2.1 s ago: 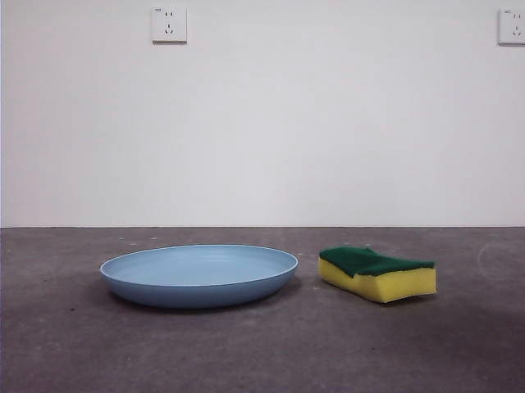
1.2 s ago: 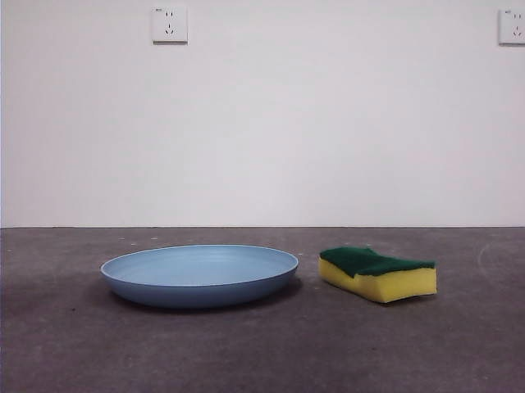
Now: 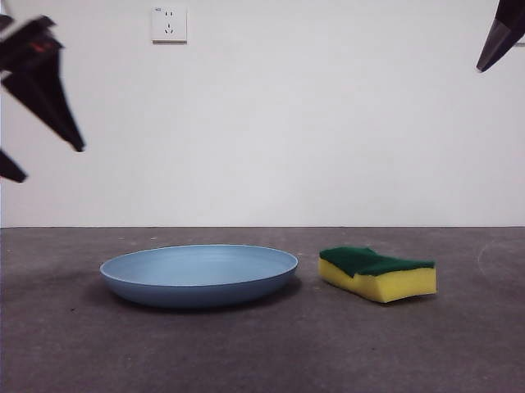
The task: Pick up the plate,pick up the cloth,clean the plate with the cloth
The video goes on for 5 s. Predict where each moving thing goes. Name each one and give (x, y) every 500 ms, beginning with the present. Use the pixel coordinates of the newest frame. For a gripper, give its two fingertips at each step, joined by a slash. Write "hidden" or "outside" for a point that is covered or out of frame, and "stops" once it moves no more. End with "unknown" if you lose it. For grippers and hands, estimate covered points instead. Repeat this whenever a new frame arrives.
blue plate: (199, 276) (199, 276) (199, 276) (200, 276) (202, 276) (198, 260) (177, 150) (142, 76) (121, 93) (200, 194) (263, 175)
yellow and green sponge: (377, 274) (377, 274) (377, 274) (377, 274) (377, 274) (377, 274) (377, 274) (376, 275) (373, 277) (316, 127) (214, 171)
left gripper: (81, 149)/(23, 179) (136, 189)/(83, 214) (150, 243)/(98, 261) (148, 263)/(111, 276) (135, 270)/(123, 274) (124, 252)/(118, 254) (105, 137)/(98, 139) (66, 62)/(60, 64) (44, 71)/(38, 74) (129, 173)/(123, 174) (184, 153)/(177, 156)
right gripper: (480, 70)/(523, 98) (480, 70)/(523, 98) (480, 70)/(523, 98) (480, 70)/(523, 98) (479, 69)/(523, 98) (462, 79)/(516, 109) (398, 146)/(458, 170) (357, 223)/(393, 224) (366, 287)/(380, 277) (309, 130)/(324, 125) (212, 173)/(227, 170)

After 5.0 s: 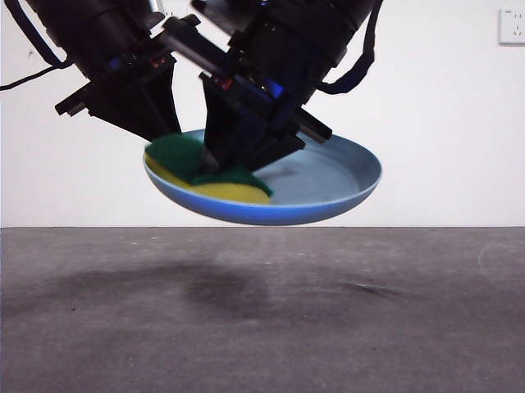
blue plate: (262, 175) (277, 173) (304, 155) (292, 163) (240, 189) (201, 234) (192, 277) stops
yellow and green sponge: (207, 171) (336, 160) (283, 135) (343, 168) (287, 105) (301, 70) (368, 60) (375, 251) (386, 276) stops
left gripper: (184, 153)/(177, 156) (188, 152)/(183, 153) (212, 140)/(206, 142) (200, 144)/(194, 145) (160, 158)/(155, 159) (137, 200)/(117, 198) (143, 252)/(97, 248) (162, 17)/(112, 36) (131, 0)/(80, 18) (122, 2)/(74, 21) outside
right gripper: (205, 173)/(220, 170) (328, 170)/(342, 163) (277, 145)/(291, 138) (334, 180)/(347, 171) (282, 111)/(296, 105) (297, 75)/(311, 69) (361, 67)/(375, 60) (368, 252)/(381, 247) (333, 280)/(418, 274) (343, 159)/(400, 170) (356, 1)/(410, 4)

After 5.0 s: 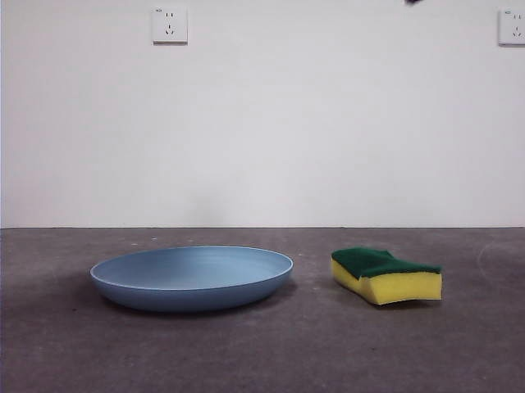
right gripper: (353, 0)/(409, 3) (441, 19)/(454, 21) (468, 43)/(472, 47) (471, 49)/(475, 54) (471, 49)/(475, 54) (471, 49)/(475, 54) (471, 49)/(475, 54) (471, 49)/(475, 54) (471, 49)/(475, 54) (477, 42)/(481, 47) (487, 29)/(491, 34)

